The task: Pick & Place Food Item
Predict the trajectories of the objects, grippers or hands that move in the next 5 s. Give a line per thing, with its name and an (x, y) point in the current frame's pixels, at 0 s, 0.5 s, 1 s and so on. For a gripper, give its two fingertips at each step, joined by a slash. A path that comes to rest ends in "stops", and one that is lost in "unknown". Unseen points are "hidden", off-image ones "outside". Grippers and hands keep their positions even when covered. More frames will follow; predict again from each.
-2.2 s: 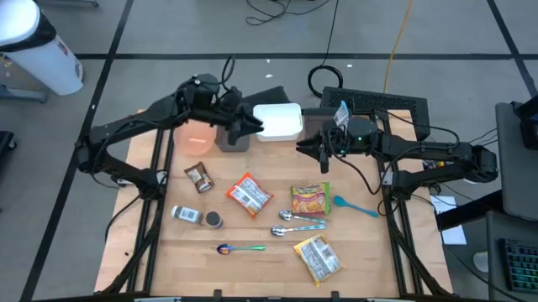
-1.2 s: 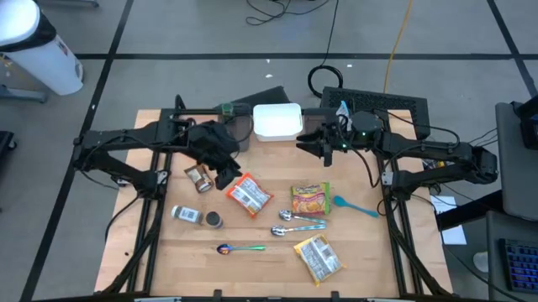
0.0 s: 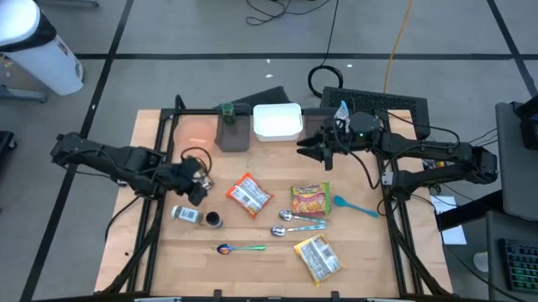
robot's left gripper: (204, 194)/(209, 198) (208, 203)/(212, 207) (223, 193)/(226, 196) (242, 214)/(244, 217) (259, 219)/(262, 221) (266, 223)/(270, 224) (273, 231)/(278, 233) (265, 229)/(270, 231) (265, 228)/(271, 230) (269, 232)/(275, 234) (270, 231)/(275, 232)
robot's right gripper: (297, 150)/(297, 144) (297, 150)/(297, 144) (296, 154)/(296, 148) (296, 165)/(295, 158) (298, 165)/(297, 158) (316, 166)/(316, 158) (317, 168)/(316, 160) (317, 172)/(317, 164) stops

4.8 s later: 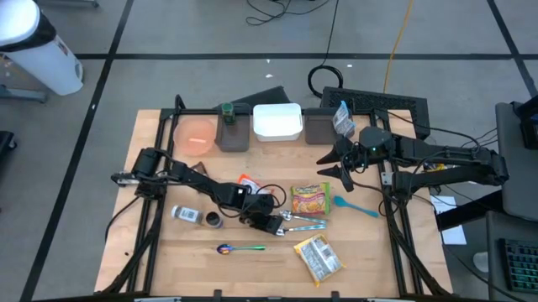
metal spoon with blue patterned handle: (296, 229) (297, 229) (298, 232) (299, 233) (302, 220) (303, 210) (303, 192) (303, 179) stops
robot's left gripper: (270, 232)/(275, 233) (273, 231)/(275, 232) (274, 233)/(274, 233) (275, 231)/(275, 231) (276, 218)/(276, 218) (276, 209)/(276, 209) (275, 182)/(275, 182) (273, 172)/(273, 172) stops
robot's right gripper: (317, 172)/(316, 164) (317, 172)/(316, 164) (317, 172)/(316, 164) (317, 172)/(316, 164) (317, 172)/(316, 163) (314, 171)/(313, 163) (302, 182)/(299, 175) (288, 177)/(287, 171) (282, 172)/(282, 167) stops

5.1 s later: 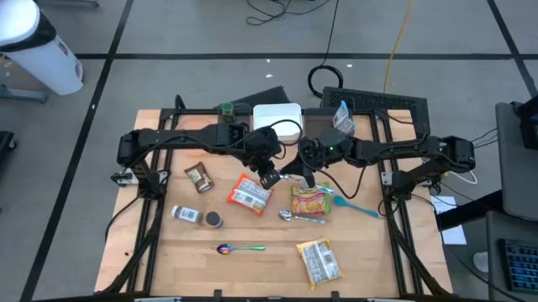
metal spoon with blue patterned handle: (303, 181) (303, 180) (303, 176) (313, 153) (325, 132) (322, 133) (316, 140) (311, 145) (304, 145) (298, 144) (297, 143)
robot's left gripper: (275, 173)/(275, 173) (278, 171)/(279, 173) (274, 162)/(279, 167) (259, 131)/(265, 137) (270, 136)/(276, 141) (288, 143)/(291, 147) (295, 150)/(298, 154) (304, 155)/(306, 159) (304, 152)/(306, 155) stops
robot's right gripper: (281, 170)/(281, 170) (281, 170)/(281, 170) (283, 163)/(283, 163) (296, 134)/(296, 134) (316, 105)/(316, 105) (317, 105)/(317, 105) (308, 113)/(308, 113) (304, 119)/(304, 119) (295, 121)/(295, 121) (290, 121)/(290, 121) (289, 121)/(289, 121)

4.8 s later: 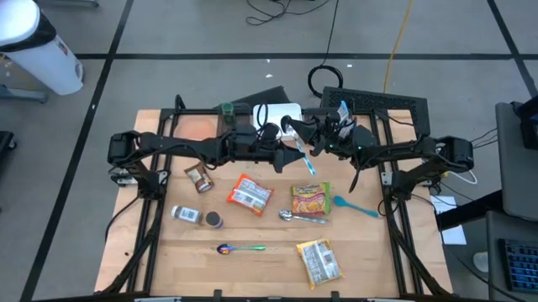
metal spoon with blue patterned handle: (298, 143) (297, 143) (296, 141) (296, 141) (290, 144) (278, 151) (271, 158) stops
robot's left gripper: (303, 152)/(305, 154) (304, 151)/(304, 152) (303, 150)/(304, 150) (302, 152)/(302, 153) (298, 159)/(298, 159) (276, 167)/(276, 168) (266, 164)/(266, 165) (268, 169)/(268, 170) stops
robot's right gripper: (289, 121)/(289, 121) (289, 122)/(289, 122) (289, 122)/(289, 121) (292, 123)/(291, 119) (296, 119)/(295, 114) (303, 129)/(299, 125) (295, 133)/(292, 129) (291, 135)/(288, 131) (285, 140)/(282, 135) (281, 140)/(279, 135) (281, 137)/(279, 134)

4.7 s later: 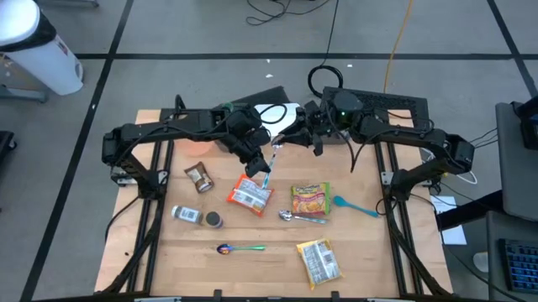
metal spoon with blue patterned handle: (272, 160) (273, 160) (273, 159) (275, 157) (284, 149) (282, 134) (279, 119) (273, 117) stops
robot's left gripper: (269, 171)/(269, 171) (269, 172)/(269, 172) (271, 168)/(272, 171) (271, 157)/(274, 162) (259, 128)/(262, 132) (254, 121)/(260, 128) (258, 125)/(264, 133) (259, 124)/(265, 132) stops
robot's right gripper: (281, 138)/(279, 135) (280, 136)/(280, 135) (280, 134)/(280, 134) (281, 131)/(281, 131) (293, 117)/(293, 117) (300, 99)/(300, 99) (297, 97)/(297, 97) (291, 98)/(291, 98) stops

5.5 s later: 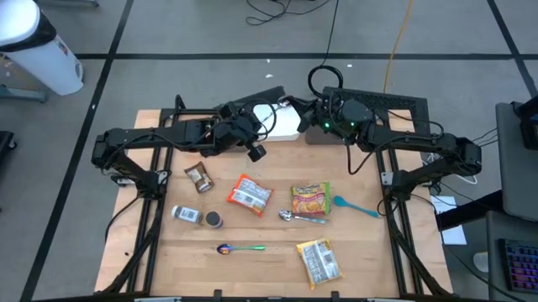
metal spoon with blue patterned handle: (272, 115) (272, 115) (274, 114) (276, 113) (278, 112) (284, 112) (278, 116) (277, 116) (276, 119) stops
robot's left gripper: (261, 124)/(262, 127) (262, 126)/(263, 128) (263, 125)/(264, 127) (261, 114)/(262, 116) (270, 119)/(271, 121) (276, 120)/(277, 121) (271, 123)/(272, 125) (270, 121)/(271, 122) (270, 127)/(271, 128) (270, 129)/(271, 130) (269, 132)/(270, 133)
robot's right gripper: (290, 98)/(290, 98) (289, 100)/(289, 99) (291, 94)/(296, 90) (307, 88)/(313, 82) (307, 90)/(314, 85) (315, 86)/(322, 82) stops

